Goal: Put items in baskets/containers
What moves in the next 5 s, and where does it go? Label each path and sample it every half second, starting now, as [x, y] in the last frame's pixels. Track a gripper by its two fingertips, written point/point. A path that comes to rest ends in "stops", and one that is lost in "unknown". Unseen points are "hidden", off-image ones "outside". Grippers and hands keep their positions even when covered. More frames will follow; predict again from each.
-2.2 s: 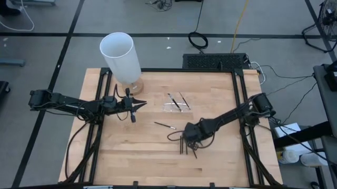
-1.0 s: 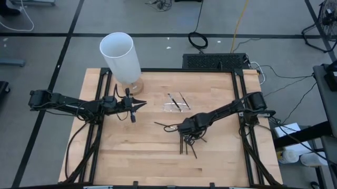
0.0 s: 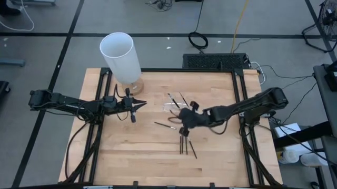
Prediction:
black paintbrush: [179, 115] [181, 109] [184, 103] stops
robot's right gripper: [177, 116]/[177, 116] [180, 92]/[180, 92] [185, 92]/[185, 92] [183, 95]/[183, 95] [184, 97]/[184, 97] [184, 99]/[184, 99] [184, 100]/[184, 100] [184, 100]/[184, 100] [184, 101]/[185, 100] [183, 96]/[184, 94] [176, 106]/[179, 102]

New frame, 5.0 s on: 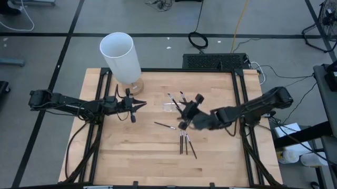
robot's right gripper: [176, 106]/[179, 102] [177, 139]/[179, 134] [188, 143]/[190, 139] [186, 142]/[189, 138] [190, 145]/[192, 142] [188, 146]/[191, 142] [189, 144]/[189, 144] [189, 143]/[189, 143] [189, 141]/[189, 141] [188, 139]/[188, 139] [176, 125]/[176, 125]

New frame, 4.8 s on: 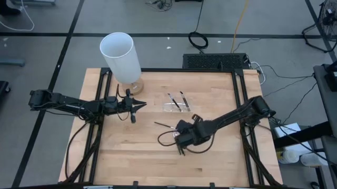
black paintbrush: hidden [167, 127] [162, 123] [156, 112] [159, 101] [164, 100] stops
robot's right gripper: [184, 129]/[184, 129] [163, 127]/[163, 127] [159, 123]/[159, 123] [146, 108]/[146, 108] [157, 93]/[157, 93] [161, 96]/[161, 96] [163, 98]/[163, 98] [163, 98]/[163, 98] [162, 100]/[164, 97] [163, 109]/[164, 105] [178, 142]/[180, 138]

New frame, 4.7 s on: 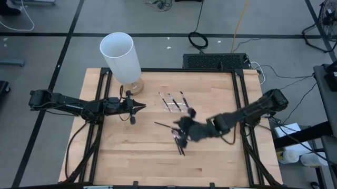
black paintbrush: [180, 144] hidden hidden hidden hidden hidden hidden hidden hidden [185, 134] [180, 131]
black paintbrush: [179, 144] [178, 145] [178, 146] [177, 147] [170, 153] [166, 159] stops
black paintbrush: [177, 143] [175, 146] [174, 148] [172, 150] [169, 171] [171, 184] stops
robot's right gripper: [171, 127]/[172, 122] [178, 142]/[180, 138] [177, 138]/[179, 135] [177, 140]/[179, 137] [183, 141]/[184, 139] [185, 140]/[185, 139] [186, 139]/[186, 139] [190, 139]/[190, 139] [185, 139]/[185, 139] [182, 135]/[182, 135] [172, 127]/[172, 127]

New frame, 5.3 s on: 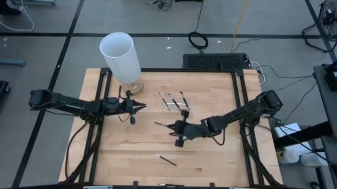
black paintbrush: [175, 129] [174, 125] [183, 102] [189, 100] [188, 99] [187, 99] [187, 100] [186, 100] stops
robot's right gripper: [168, 127]/[168, 127] [170, 124]/[170, 124] [176, 101]/[176, 101] [184, 95]/[184, 95] [183, 95]/[183, 95] [183, 94]/[183, 94] [183, 95]/[183, 95] [184, 96]/[184, 96] [182, 98]/[182, 98] stops

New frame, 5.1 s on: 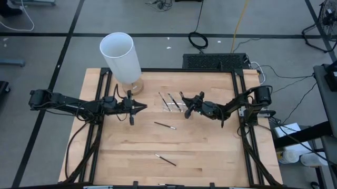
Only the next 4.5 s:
robot's left gripper: [148, 105]/[148, 107] [148, 105]/[148, 106] [147, 106]/[148, 107] [147, 107]/[148, 108] [147, 107]/[147, 108] [147, 107]/[148, 109] [147, 107]/[148, 109] [147, 108]/[148, 109] [147, 117]/[147, 119] [144, 127]/[143, 129]
robot's right gripper: [182, 99]/[182, 99] [182, 99]/[182, 99] [182, 99]/[182, 99] [182, 98]/[182, 98] [182, 99]/[182, 98] [174, 102]/[176, 99] [159, 132]/[160, 128] [161, 153]/[161, 148] [163, 143]/[164, 139] [163, 144]/[163, 140]

